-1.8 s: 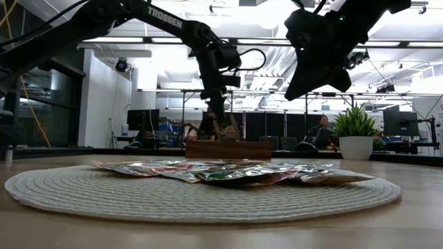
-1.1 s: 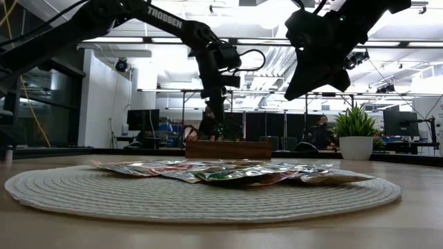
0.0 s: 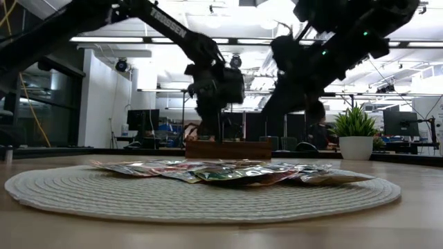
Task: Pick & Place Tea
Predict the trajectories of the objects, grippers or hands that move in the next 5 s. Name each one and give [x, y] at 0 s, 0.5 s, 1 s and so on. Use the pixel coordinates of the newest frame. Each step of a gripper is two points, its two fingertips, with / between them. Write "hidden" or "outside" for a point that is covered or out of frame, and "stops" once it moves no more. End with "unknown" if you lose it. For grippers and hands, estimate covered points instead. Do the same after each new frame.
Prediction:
robot's left gripper: [222, 128]/[220, 124] [217, 123]/[215, 120] [226, 125]/[224, 120] [223, 130]/[222, 126] [220, 133]/[219, 130] [224, 131]/[224, 126] [225, 142]/[228, 130] [227, 147]/[230, 133] [230, 145]/[233, 131] [232, 144]/[234, 135] [233, 140]/[233, 140]
robot's right gripper: [260, 119]/[260, 119] [259, 139]/[259, 139] [261, 142]/[261, 142] [252, 153]/[252, 153] [252, 163]/[252, 163] [254, 164]/[254, 164] [254, 164]/[254, 164] [253, 164]/[253, 164] [252, 163]/[252, 163] stops

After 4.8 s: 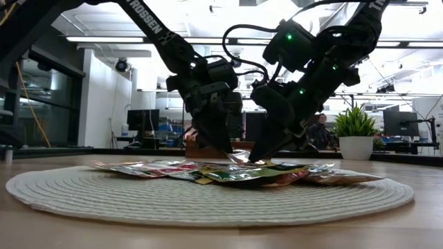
brown tea packet: [245, 158] [245, 157] [246, 156] [239, 136] [230, 120] [225, 117] [230, 116] [230, 121] [229, 124] [229, 129] [228, 139]
robot's left gripper: [232, 141]/[233, 139] [233, 140]/[233, 140] [232, 140]/[232, 140] [231, 116]/[230, 116] [222, 103]/[222, 103] [219, 101]/[219, 101] [224, 100]/[224, 100] [221, 110]/[221, 110] [220, 111]/[220, 111] [221, 110]/[221, 110] [221, 122]/[221, 122]
robot's right gripper: [250, 161]/[250, 161] [250, 160]/[250, 160] [252, 125]/[252, 125] [292, 107]/[292, 107] [310, 119]/[310, 119] [304, 115]/[304, 115] stops

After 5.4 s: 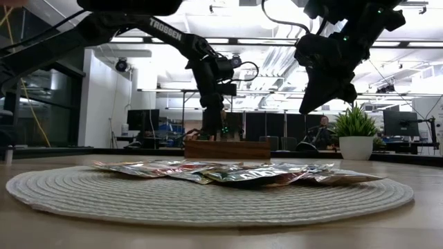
round woven placemat: [210, 193] [210, 193] [210, 193] [210, 193] [210, 193] [210, 193] [210, 193] [210, 193] [210, 193] [210, 193] [223, 195]
robot's left gripper: [222, 120]/[221, 120] [219, 112]/[219, 111] [222, 89]/[220, 85] [252, 72]/[249, 66] [256, 65]/[255, 61] [228, 63]/[228, 61] [201, 87]/[202, 83] [153, 108]/[151, 100] [134, 123]/[131, 119] [139, 127]/[139, 127] [140, 152]/[140, 152]
robot's right gripper: [301, 114]/[301, 114] [301, 114]/[301, 114] [310, 125]/[310, 125] [310, 131]/[310, 131] [315, 131]/[315, 131] [326, 138]/[326, 138] [319, 116]/[319, 116] [290, 88]/[290, 88] [237, 92]/[237, 92] [220, 100]/[220, 100] [221, 101]/[221, 101]

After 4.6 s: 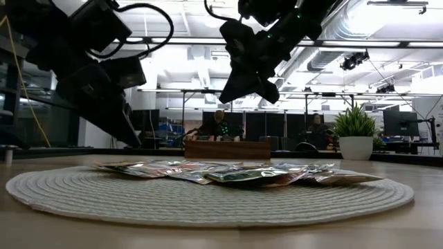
light green tea packet: [159, 163] [167, 161] [172, 160] [172, 160] [172, 160] [173, 160] [174, 160] [174, 160] [174, 160] [177, 154] [180, 147]
orange foil tea packet: [132, 169] [142, 170] [147, 171] [147, 171] [148, 171] [150, 171] [150, 171] [150, 171] [150, 171] [148, 171] [145, 170]
round woven placemat: [210, 193] [227, 196] [237, 197] [237, 197] [237, 197] [239, 197] [239, 197] [239, 197] [239, 197] [238, 196] [235, 195]
robot's left gripper: [141, 131]/[141, 131] [139, 159]/[139, 159] [141, 164]/[141, 164] [141, 165]/[141, 165] [142, 164]/[142, 164] [145, 162]/[145, 162] [146, 161]/[146, 161] [147, 161]/[147, 161] [147, 160]/[147, 160] [152, 135]/[152, 135] [144, 110]/[144, 110]
robot's right gripper: [221, 101]/[221, 101] [220, 101]/[220, 101] [197, 123]/[205, 133] [187, 132]/[203, 152] [187, 137]/[200, 154] [189, 141]/[201, 155] [190, 144]/[199, 154] [192, 147]/[197, 152] [194, 150]/[194, 150] [196, 151]/[196, 151] [197, 129]/[197, 129]

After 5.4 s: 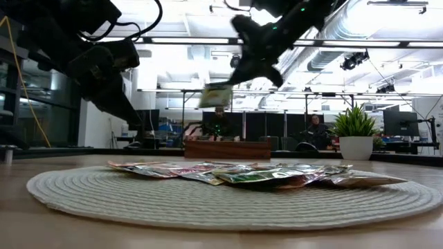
light green tea packet: [215, 96] [246, 105] [253, 124] [252, 131] [253, 135] [253, 142] [253, 147] stops
robot's left gripper: [140, 108]/[140, 108] [141, 107]/[141, 107] [140, 107]/[140, 107] [141, 107]/[141, 107] [141, 107]/[141, 107] [141, 107]/[141, 107] [141, 107]/[141, 107] [141, 107]/[141, 107] [139, 107]/[139, 107] [139, 106]/[139, 106] [119, 116]/[119, 116]
robot's right gripper: [230, 83]/[230, 83] [256, 88]/[256, 88] [258, 113]/[258, 113] [260, 117]/[260, 117] [258, 124]/[258, 124] [260, 124]/[260, 124] [261, 124]/[261, 124] [259, 108]/[262, 108] [256, 82]/[257, 84] [243, 68]/[243, 68] [197, 84]/[197, 84]

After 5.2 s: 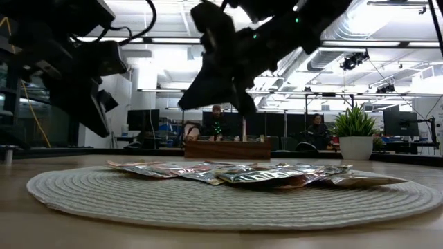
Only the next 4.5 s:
robot's left gripper: [106, 119]/[106, 118] [94, 121]/[94, 121] [96, 120]/[96, 120] [104, 115]/[104, 115] [106, 115]/[106, 115] [108, 115]/[108, 115] [103, 120]/[101, 109] [120, 126]/[125, 111] [106, 147]/[113, 132] [112, 151]/[119, 134]
robot's right gripper: [180, 105]/[180, 105] [144, 142]/[144, 142] [163, 151]/[163, 151] [167, 153]/[167, 153] [177, 166]/[177, 166] stops

